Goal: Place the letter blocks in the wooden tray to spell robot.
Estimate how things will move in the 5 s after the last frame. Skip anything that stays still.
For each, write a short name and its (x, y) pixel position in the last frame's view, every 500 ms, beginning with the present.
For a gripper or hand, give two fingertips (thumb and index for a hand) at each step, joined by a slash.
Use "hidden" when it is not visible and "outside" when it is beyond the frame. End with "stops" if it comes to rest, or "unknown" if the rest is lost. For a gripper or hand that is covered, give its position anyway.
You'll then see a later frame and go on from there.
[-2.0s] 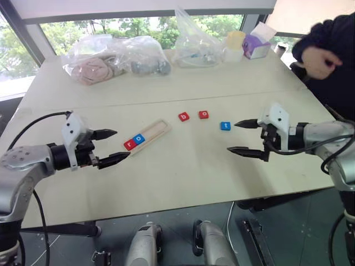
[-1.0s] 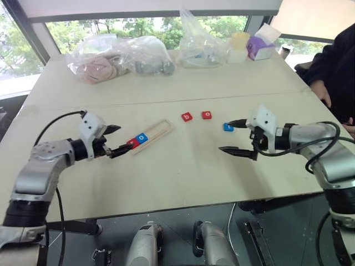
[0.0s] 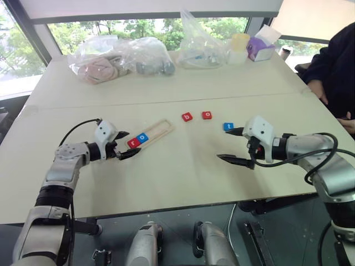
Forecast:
wooden tray: (150, 137) (150, 137) (153, 138) (169, 147) (187, 157) (187, 159) (185, 159) stops
red letter r block: (133, 143) (133, 143) (138, 143) (153, 150) (170, 158) (169, 158) (167, 159) (166, 159) stops
blue letter o block: (142, 138) (142, 138) (151, 135) (168, 144) (186, 155) (186, 156) (184, 156) (183, 156) stops
red letter b block: (187, 117) (187, 117) (187, 117) (187, 117) (187, 117) (186, 117) (184, 117) (182, 117) (182, 116) (194, 124) (227, 144)
red letter o block: (207, 115) (207, 115) (207, 115) (207, 115) (207, 115) (206, 115) (204, 115) hidden (201, 114) hidden (199, 114)
blue letter t block: (229, 127) (229, 127) (229, 127) (229, 127) (229, 127) (227, 126) (225, 126) hidden hidden hidden (221, 125)
left gripper: (130, 134)/(141, 149) (133, 136)/(144, 152) (134, 139)/(144, 152) (149, 145)/(156, 161) (168, 151)/(172, 170) (166, 151)/(171, 172) (156, 148)/(163, 171) (138, 141)/(151, 163) (129, 139)/(144, 161) (132, 138)/(147, 161) (139, 139)/(151, 162)
right gripper: (225, 132)/(216, 155) (225, 131)/(216, 155) (225, 131)/(216, 155) (225, 131)/(216, 155) (223, 131)/(215, 155) (222, 130)/(214, 154) (212, 124)/(203, 145) (189, 114)/(181, 128) (176, 112)/(170, 124) (192, 119)/(190, 127) (227, 138)/(223, 147)
human hand on the left: (325, 96)/(327, 104) (325, 96)/(326, 104) (325, 96)/(326, 104) (326, 96)/(327, 105) (325, 96)/(327, 104) (323, 95)/(325, 104) (319, 94)/(321, 102) (317, 92)/(319, 101) (316, 92)/(318, 100) stops
human hand on the right: (348, 113)/(337, 119) (346, 114)/(338, 121) (345, 114)/(337, 121) (347, 114)/(338, 121) (346, 114)/(338, 120) (344, 113)/(336, 119) (340, 111)/(333, 117) (339, 110)/(331, 116) (337, 109)/(329, 115) stops

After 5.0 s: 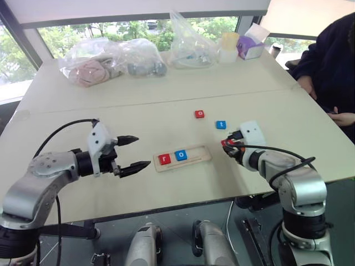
red letter b block: (227, 144) (225, 148) (226, 149) (227, 149) (217, 147) (204, 146) (200, 148) (196, 151) (194, 153) stops
right gripper: (227, 138)/(223, 147) (224, 143)/(218, 152) (224, 139)/(222, 164) (225, 139)/(227, 161) (216, 139)/(218, 155) (203, 140)/(206, 152) (199, 143)/(201, 154) (195, 145)/(197, 157) (191, 145)/(195, 159) (198, 127)/(195, 145) (204, 104)/(194, 118)
human hand on the left: (314, 91)/(316, 99) (317, 91)/(318, 100) (318, 91)/(319, 99) (327, 98)/(318, 98) (327, 96)/(316, 98) (328, 96)/(316, 98) (327, 96)/(315, 97) stops
human hand on the right: (336, 108)/(327, 114) (338, 108)/(329, 115) (338, 108)/(330, 114) (347, 109)/(334, 116) (346, 107)/(333, 114) (347, 107)/(333, 114) (346, 107)/(332, 114) (345, 106)/(331, 114) stops

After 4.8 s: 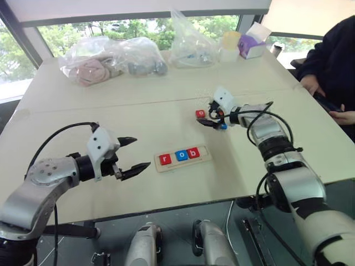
red letter o block: (201, 114) (201, 114) (213, 118) (225, 122) (229, 141) (229, 144) (229, 144) (228, 144) (217, 145) (207, 148) (204, 150)
left gripper: (138, 139)/(151, 163) (139, 139)/(153, 163) (141, 140)/(154, 163) (142, 140)/(156, 163) (145, 140)/(157, 163) (145, 140)/(157, 163) (144, 139)/(156, 163) (142, 139)/(155, 162) stops
right gripper: (210, 105)/(196, 120) (196, 103)/(190, 116) (208, 108)/(205, 121) (220, 113)/(219, 125) (224, 129)/(222, 143) (226, 126)/(216, 144) (227, 132)/(222, 152) (227, 138)/(226, 153) (217, 140)/(217, 152) (206, 143)/(207, 154) (203, 144)/(205, 156)

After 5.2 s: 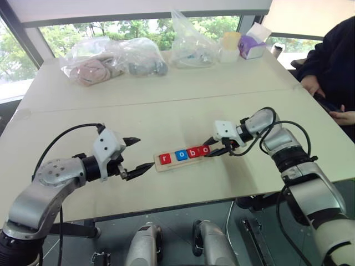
blue letter o block: (181, 155) (179, 155) (179, 155) (179, 155) (179, 155) (179, 155) (177, 155) (174, 156) stops
red letter b block: (193, 152) (190, 153) (190, 153) (190, 153) (190, 153) (189, 153) (187, 153) (184, 154) (181, 155) stops
red letter o block: (204, 150) (200, 151) (200, 151) (200, 150) (200, 150) (200, 150) (198, 151) (194, 151) (191, 152) stops
right gripper: (202, 144)/(204, 156) (198, 145)/(200, 157) (198, 145)/(200, 156) (196, 133)/(201, 155) (213, 121)/(209, 142) (210, 123)/(207, 145) (206, 126)/(203, 148) (200, 130)/(199, 152) (198, 131)/(196, 153) (209, 117)/(205, 139) (223, 104)/(213, 115)
human hand on the left: (324, 96)/(312, 96) (324, 96)/(312, 96) (322, 98)/(311, 95) (317, 93)/(311, 95) stops

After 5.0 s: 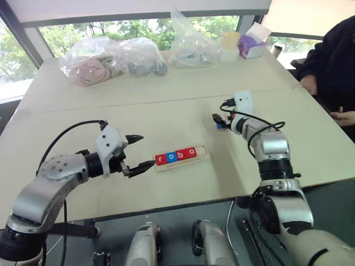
blue letter t block: (221, 125) (220, 124) (220, 124) (224, 147) (224, 149) (223, 151) (221, 150) (220, 151) (216, 150) (208, 149) (201, 149)
right gripper: (223, 104)/(213, 115) (213, 115)/(209, 127) (214, 111)/(214, 125) (221, 134)/(217, 147) (221, 135)/(217, 149) (232, 137)/(229, 160) (228, 143)/(228, 161) (222, 145)/(223, 158) (215, 144)/(217, 156) (207, 144)/(209, 155) (199, 144)/(201, 155)

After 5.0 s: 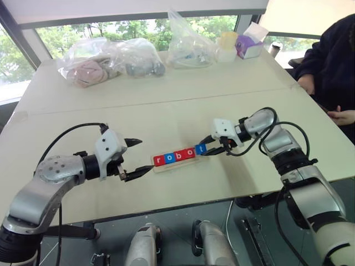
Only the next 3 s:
right gripper: (199, 144)/(201, 155) (197, 142)/(200, 157) (193, 132)/(195, 154) (188, 125)/(188, 147) (187, 128)/(188, 151) (198, 125)/(196, 146) (212, 122)/(207, 142)

